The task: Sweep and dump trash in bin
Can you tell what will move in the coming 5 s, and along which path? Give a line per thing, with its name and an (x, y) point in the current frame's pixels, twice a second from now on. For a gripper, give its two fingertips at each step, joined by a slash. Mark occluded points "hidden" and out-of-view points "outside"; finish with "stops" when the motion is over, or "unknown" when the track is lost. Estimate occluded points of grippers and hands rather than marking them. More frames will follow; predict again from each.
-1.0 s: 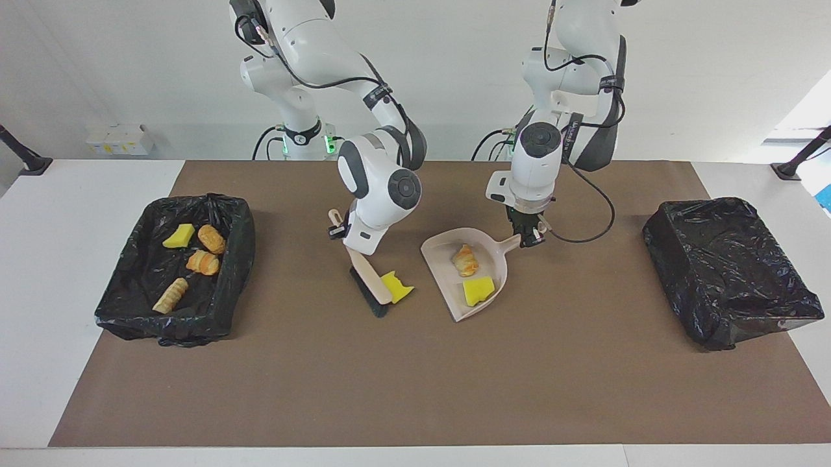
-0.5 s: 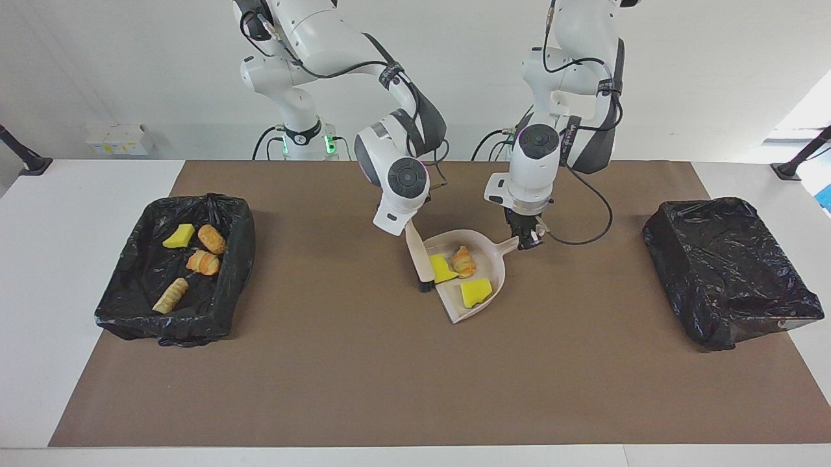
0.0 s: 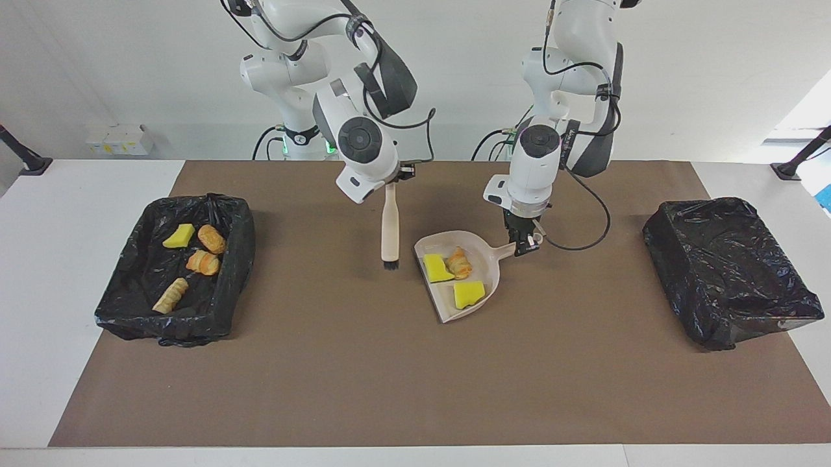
beige hand brush: (390, 224) (376, 212) (389, 208) (412, 206) stops
beige dustpan: (460, 271) (479, 277) (518, 285) (600, 275) (685, 245) (747, 239) (770, 250) (780, 242) (794, 215) (741, 222) (655, 245)
yellow sponge piece: (436, 269) (456, 271) (492, 277) (575, 266) (663, 234) (720, 228) (733, 240) (707, 243) (710, 245) hidden (712, 245)
yellow sponge piece: (469, 293) (489, 301) (531, 311) (614, 304) (704, 272) (769, 264) (790, 274) (777, 278) (779, 292) (779, 300) (779, 301)
small croissant: (458, 263) (478, 267) (516, 275) (596, 267) (682, 237) (744, 230) (759, 242) (729, 256) (729, 258) hidden (730, 259)
robot's left gripper: (513, 246)/(518, 255) (532, 253)/(537, 263) (579, 255)/(586, 266) (661, 253)/(669, 264) (744, 224)/(753, 234) (821, 212)/outside outside outside outside (827, 166)/outside (718, 200)/(728, 210)
robot's right gripper: (385, 179)/(394, 178) (364, 165)/(374, 165) (383, 168)/(392, 167) (405, 170)/(414, 170) (408, 175)/(416, 175) (411, 176)/(421, 176) (397, 188)/(428, 187) (343, 225)/(379, 224) (262, 245)/(298, 249) (233, 243)/(272, 249) (180, 170)/(225, 178)

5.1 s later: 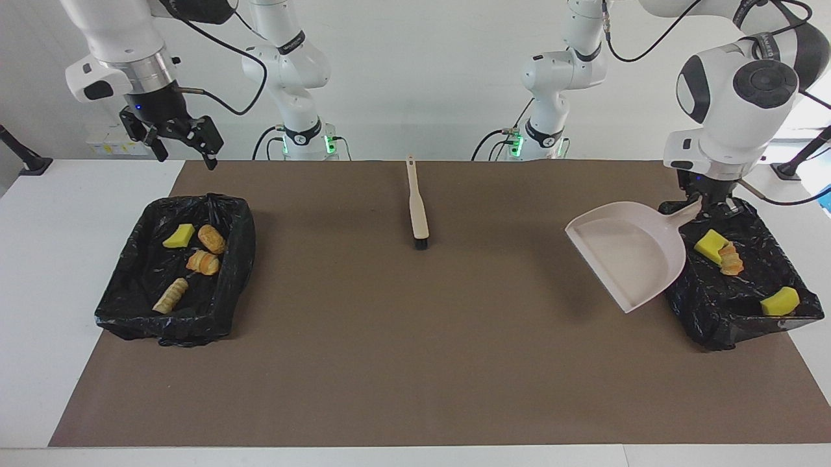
beige dustpan: (631, 252) (573, 285) (509, 307) (455, 318) (427, 322) (419, 320) stops
robot's left gripper: (695, 205)/(705, 215) (605, 227)/(617, 233) (513, 244)/(525, 246) (445, 257)/(457, 256) (408, 262)/(422, 261) (453, 267)/(491, 263) (548, 270)/(590, 274) (625, 231)/(670, 237) (634, 189)/(680, 194) stops
robot's right gripper: (167, 160)/(213, 168) (158, 148)/(203, 155) (165, 148)/(212, 153) stops

